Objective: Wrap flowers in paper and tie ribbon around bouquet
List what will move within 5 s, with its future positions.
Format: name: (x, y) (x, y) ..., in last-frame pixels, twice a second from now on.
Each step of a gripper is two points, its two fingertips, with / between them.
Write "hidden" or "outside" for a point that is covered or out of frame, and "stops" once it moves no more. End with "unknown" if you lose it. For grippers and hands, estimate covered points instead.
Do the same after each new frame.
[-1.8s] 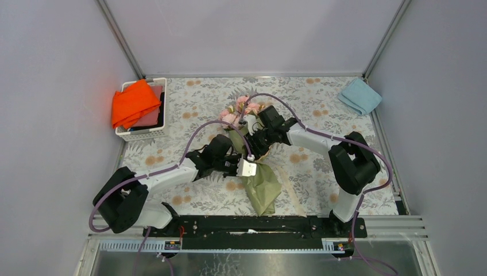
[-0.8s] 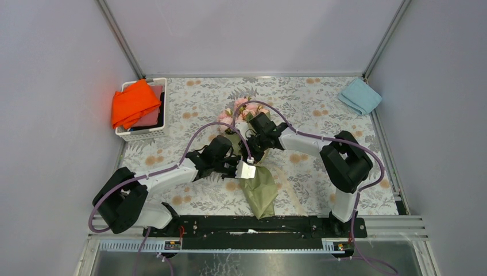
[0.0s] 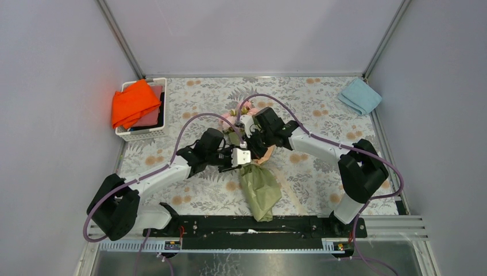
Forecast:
pink flower bouquet in green paper: (252, 158) (253, 159) (253, 159) (253, 160) (253, 164) stops
robot's left gripper: (240, 160)/(240, 167) (244, 165)/(244, 165) (245, 173)/(245, 173) (243, 176)/(243, 176) (244, 177)/(244, 177) (244, 177)/(244, 177) (248, 180)/(248, 180) (249, 191)/(249, 191) (244, 191)/(244, 191) stops
robot's right gripper: (246, 158)/(246, 158) (247, 159)/(247, 158) (244, 161)/(245, 160) (245, 170)/(247, 166) (246, 174)/(247, 170) (248, 176)/(248, 176) (244, 169)/(244, 168) (246, 177)/(247, 172) (245, 181)/(247, 175) (240, 178)/(242, 173) (239, 180)/(241, 174)

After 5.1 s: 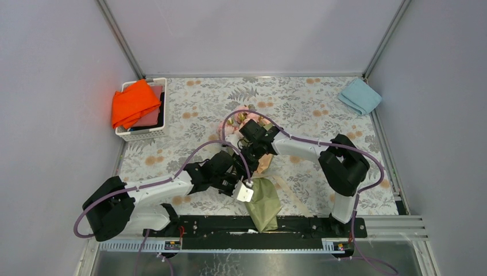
pink flower bouquet in green paper: (252, 165) (253, 165) (253, 165) (253, 165) (253, 165) (253, 165) (253, 165) (253, 165) (253, 165) (251, 162) (247, 153)
cream ribbon: (279, 185) (280, 185) (280, 186) (279, 187) (277, 185) (276, 184) (276, 183) (275, 183) (274, 181) (263, 172) (259, 164)
robot's left gripper: (243, 190)/(243, 190) (242, 190)/(242, 190) (242, 189)/(242, 189) (243, 184)/(243, 184) (242, 168)/(239, 184) (223, 160)/(226, 180) (228, 167)/(228, 186) (231, 178)/(231, 178) (230, 176)/(230, 176) (222, 168)/(222, 168) (215, 160)/(215, 160)
robot's right gripper: (239, 181)/(242, 175) (244, 180)/(244, 179) (244, 176)/(244, 176) (246, 164)/(246, 164) (251, 162)/(251, 162) (256, 162)/(256, 162) (262, 163)/(262, 163) (257, 167)/(263, 165) (260, 167)/(260, 167) (284, 166)/(284, 166) (290, 165)/(290, 165)

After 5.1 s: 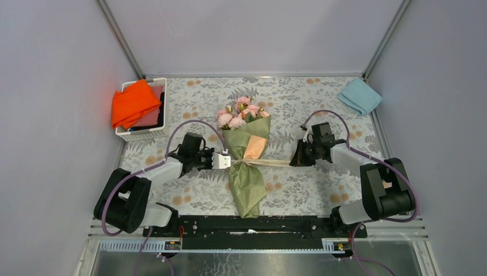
cream ribbon: (258, 162) (258, 160) (256, 161) (256, 160) (258, 157) (260, 154) (260, 153) (260, 153) (259, 155) (258, 157) (257, 159)
robot's left gripper: (214, 159)/(214, 159) (213, 158)/(213, 158) (212, 158)/(212, 158) (211, 158)/(211, 158) (236, 147)/(234, 164) (249, 163)/(247, 180) (248, 152)/(248, 167) (248, 160)/(248, 160) (256, 154)/(256, 154) (252, 162)/(252, 162) (243, 171)/(243, 171)
robot's right gripper: (291, 164)/(291, 164) (297, 160)/(297, 160) (298, 160)/(298, 160) (300, 159)/(300, 159) (285, 151)/(285, 151) (283, 147)/(283, 147) (282, 148)/(282, 148) (282, 148)/(282, 148) (279, 149)/(285, 149) (275, 146)/(286, 145) (276, 157)/(287, 146)

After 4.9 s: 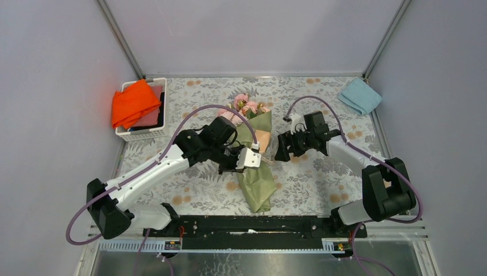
pink flower bouquet in green paper: (250, 148) (250, 148) (250, 148) (250, 148) (250, 148) (250, 148) (250, 148) (249, 148) (244, 147) (240, 147) (240, 146)
cream ribbon: (256, 159) (257, 159) (256, 159) (255, 158) (253, 158) (250, 157) (247, 159) (244, 161) (244, 159) (242, 158) (240, 157)
robot's left gripper: (243, 172)/(243, 172) (239, 172)/(239, 172) (239, 173)/(239, 173) (239, 172)/(239, 172) (237, 174)/(237, 174) (225, 178)/(225, 178) (215, 155)/(217, 175) (219, 161)/(219, 161) (211, 157)/(211, 157) (207, 155)/(207, 156) (186, 118)/(202, 134)
robot's right gripper: (275, 158)/(287, 151) (275, 168)/(276, 149) (272, 168)/(270, 151) (274, 167)/(273, 147) (270, 160)/(269, 150) (273, 156)/(273, 156) (274, 156)/(274, 156) (274, 156)/(274, 156) (280, 160)/(280, 160) (282, 165)/(282, 153) (301, 114)/(323, 104)

